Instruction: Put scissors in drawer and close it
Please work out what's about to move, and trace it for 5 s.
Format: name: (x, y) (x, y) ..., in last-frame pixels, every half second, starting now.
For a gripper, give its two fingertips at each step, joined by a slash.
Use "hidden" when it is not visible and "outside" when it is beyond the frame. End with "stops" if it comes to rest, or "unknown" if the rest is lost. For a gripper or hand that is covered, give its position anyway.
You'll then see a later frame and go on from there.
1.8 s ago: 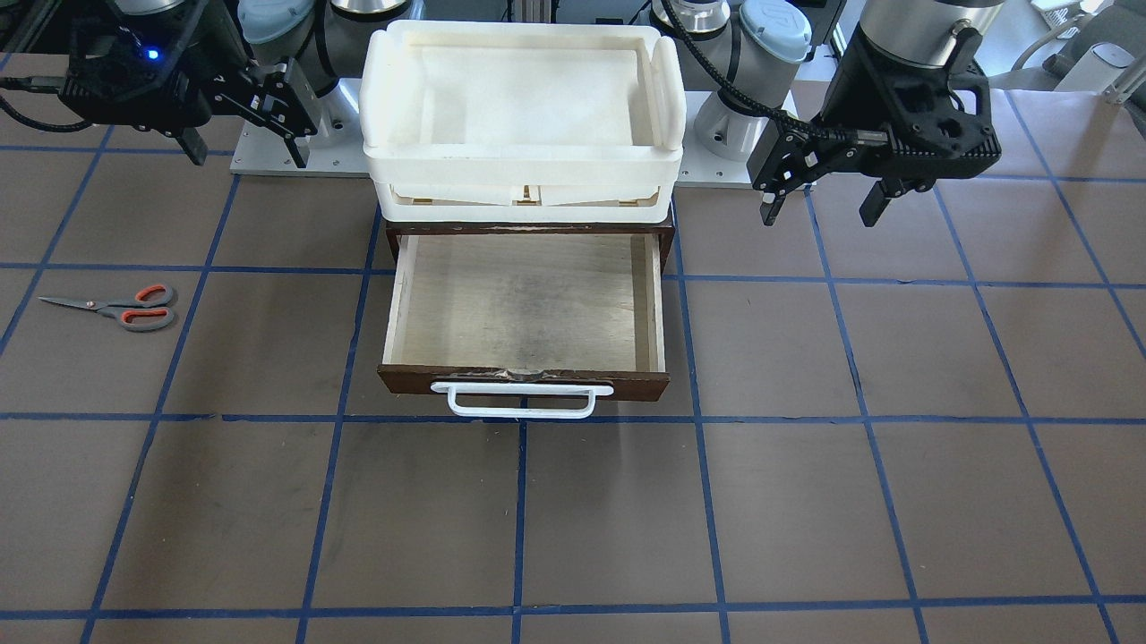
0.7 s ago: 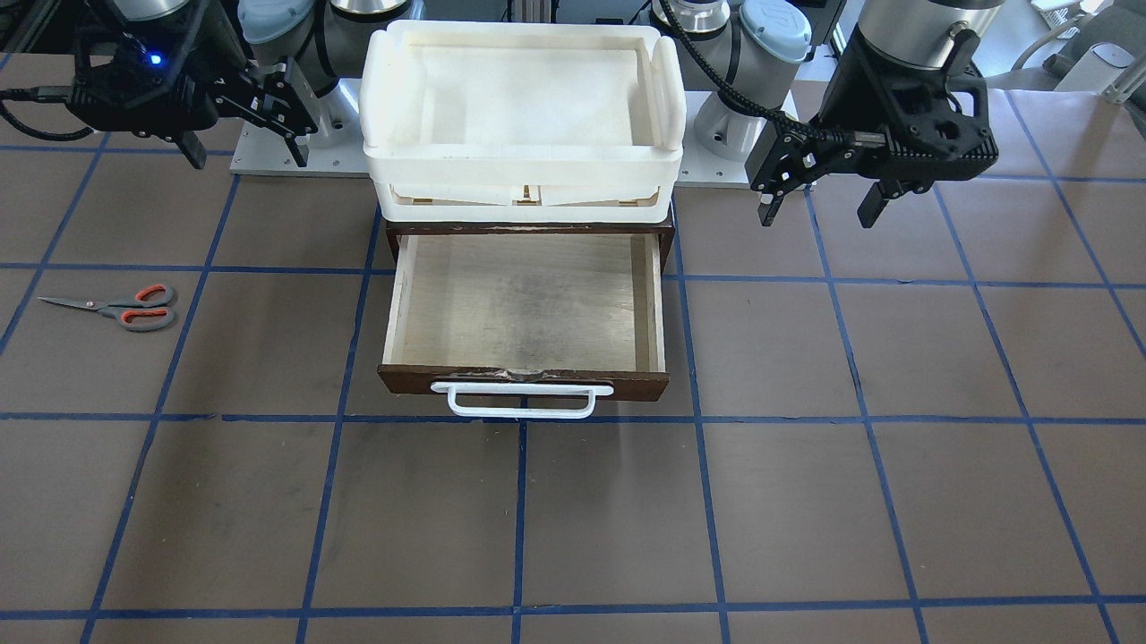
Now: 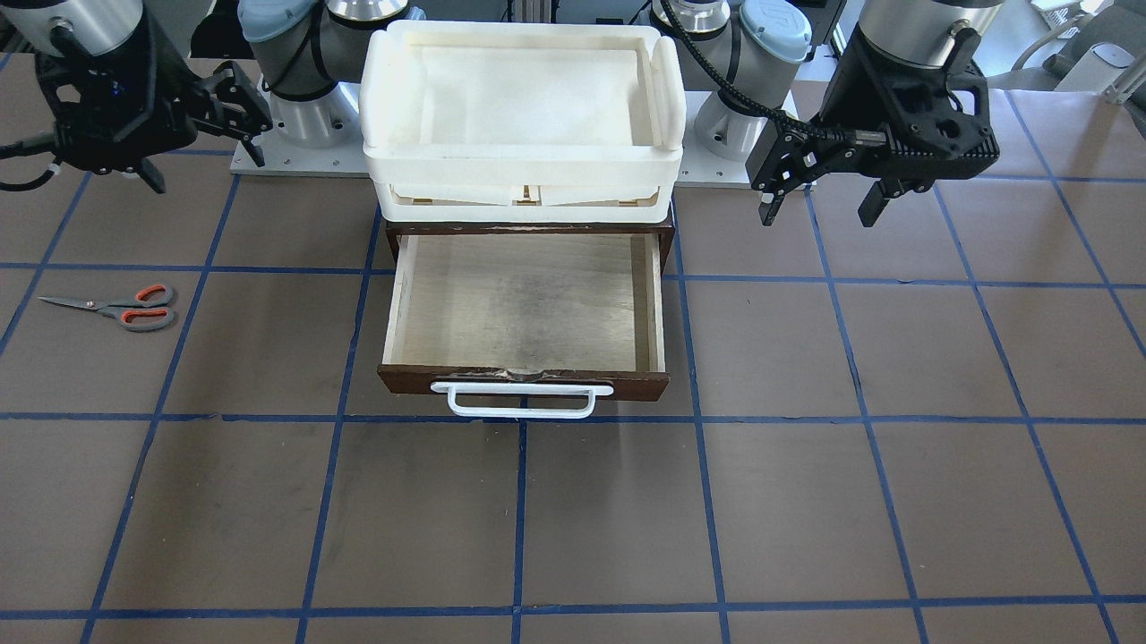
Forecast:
grey and orange scissors: (122, 308) (122, 308) (122, 308) (122, 308) (122, 308) (122, 308) (122, 308) (114, 310) (97, 314) (80, 319) (187, 322)
left gripper: (159, 191)/(261, 165) (107, 226)/(194, 188) (54, 261)/(127, 211) (19, 292)/(79, 240) (28, 315)/(79, 287) (37, 336)/(80, 329) (55, 338)/(93, 324) (58, 338)/(91, 323) (43, 337)/(72, 324) (29, 336)/(52, 325) (143, 339)/(160, 327)

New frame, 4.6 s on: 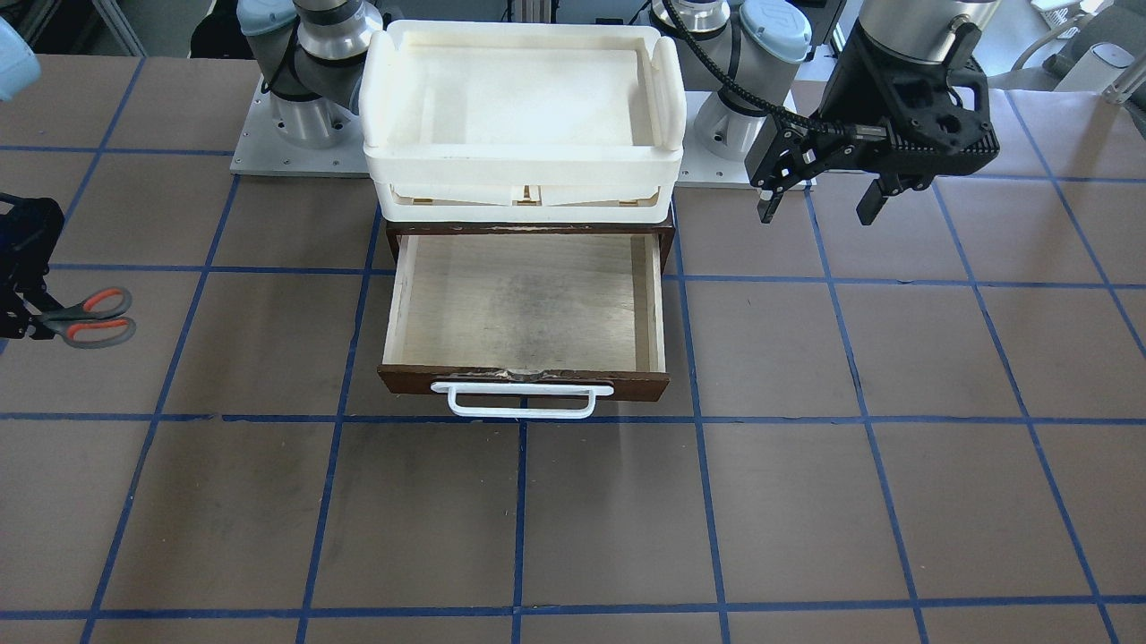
grey and orange scissors: (75, 320) (228, 323) (381, 325) (497, 327) (514, 327) (530, 326) (543, 326) stops
left gripper: (25, 336)/(47, 326) (187, 340)/(202, 328) (349, 343)/(358, 330) (474, 345)/(477, 330) (496, 343)/(500, 329) (519, 341)/(522, 327) (485, 341)/(494, 328) (300, 345)/(327, 336) (164, 287)/(262, 257) (182, 253)/(292, 234) (224, 230)/(331, 227)
right gripper: (765, 222)/(865, 224) (764, 220)/(864, 224) (763, 219)/(862, 225) (764, 218)/(862, 225) (767, 218)/(864, 225) (770, 218)/(867, 224) (771, 222)/(868, 228) (767, 237)/(865, 244) (756, 304)/(860, 312) (701, 352)/(809, 365) (638, 392)/(749, 407)

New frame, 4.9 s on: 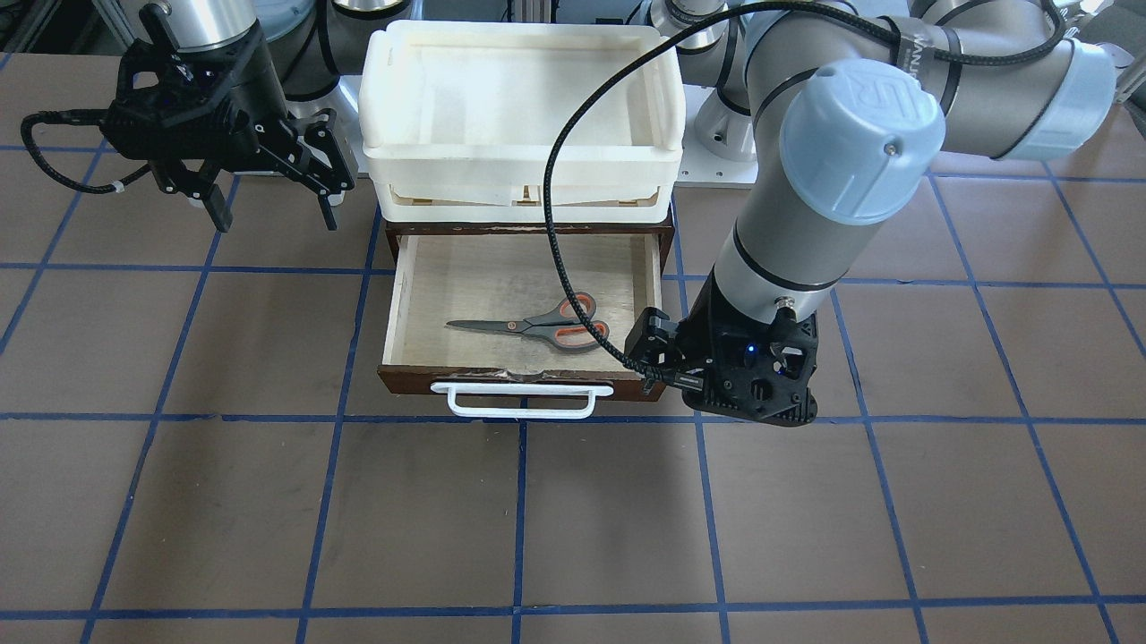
grey and orange scissors: (543, 326) (543, 326) (543, 326) (543, 326) (543, 326) (542, 323) (541, 318) (542, 310) (544, 300) (545, 292) (546, 284)
wooden drawer with white handle: (525, 318) (525, 318) (525, 318) (525, 318) (525, 318) (525, 316) (525, 312) (527, 305) (530, 297) (531, 291) (531, 286)
right gripper: (648, 388)/(759, 404) (593, 408)/(703, 421) (538, 428)/(646, 437) (494, 438)/(602, 446) (480, 425)/(589, 434) (473, 412)/(584, 420) (470, 399)/(584, 406) (475, 383)/(589, 391) (482, 366)/(595, 375) (485, 355)/(597, 364) (486, 344)/(599, 353)

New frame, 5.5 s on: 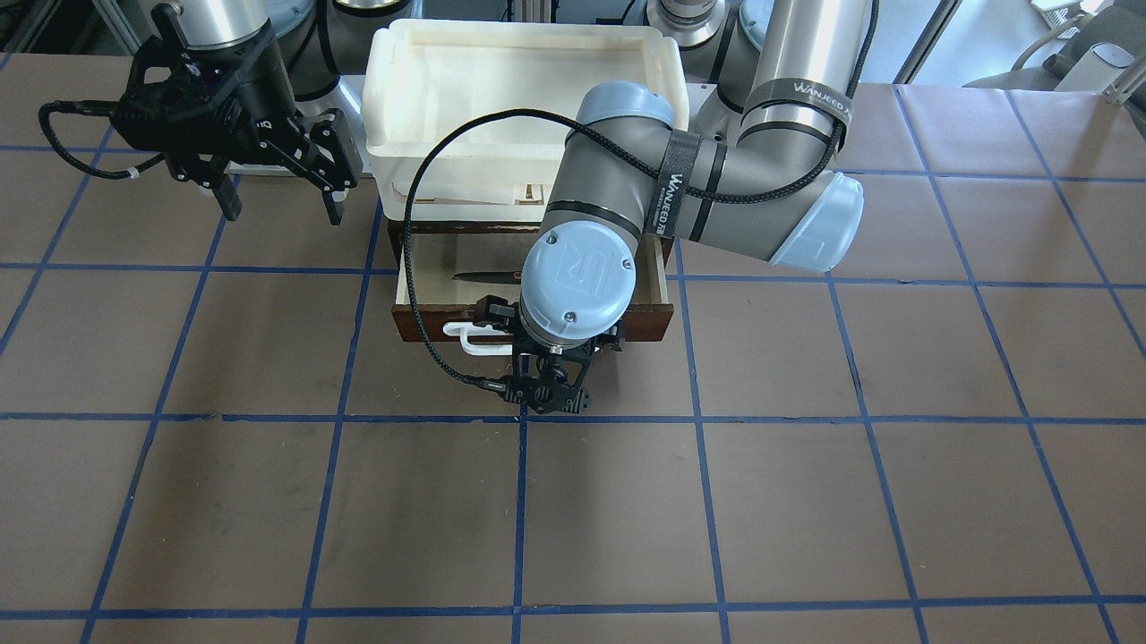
grey and orange scissors: (546, 277) (546, 268) (546, 259) (546, 252) hidden hidden hidden hidden hidden hidden hidden
left gripper: (231, 218)/(335, 224) (236, 212)/(338, 218) (240, 206)/(341, 212) (244, 202)/(344, 207) stops
right gripper: (487, 334)/(600, 343) (490, 322)/(600, 331) (492, 310)/(601, 319) (494, 297)/(601, 306) (493, 285)/(600, 293) (491, 276)/(599, 283) (489, 272)/(597, 279) (487, 266)/(596, 274) (504, 266)/(613, 273) (551, 278)/(657, 285) (597, 291)/(702, 298)

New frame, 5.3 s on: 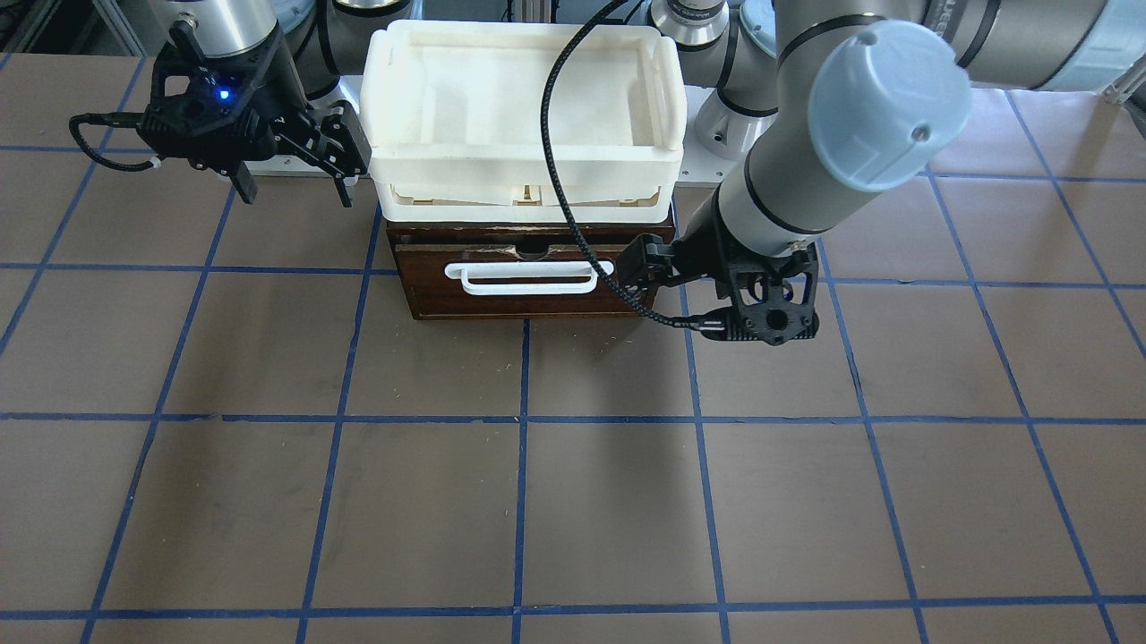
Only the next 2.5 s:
right gripper: (627, 299)/(731, 306) (673, 274)/(772, 281) (707, 258)/(805, 260) (713, 249)/(811, 249) (713, 241)/(810, 241) (713, 234)/(809, 234)

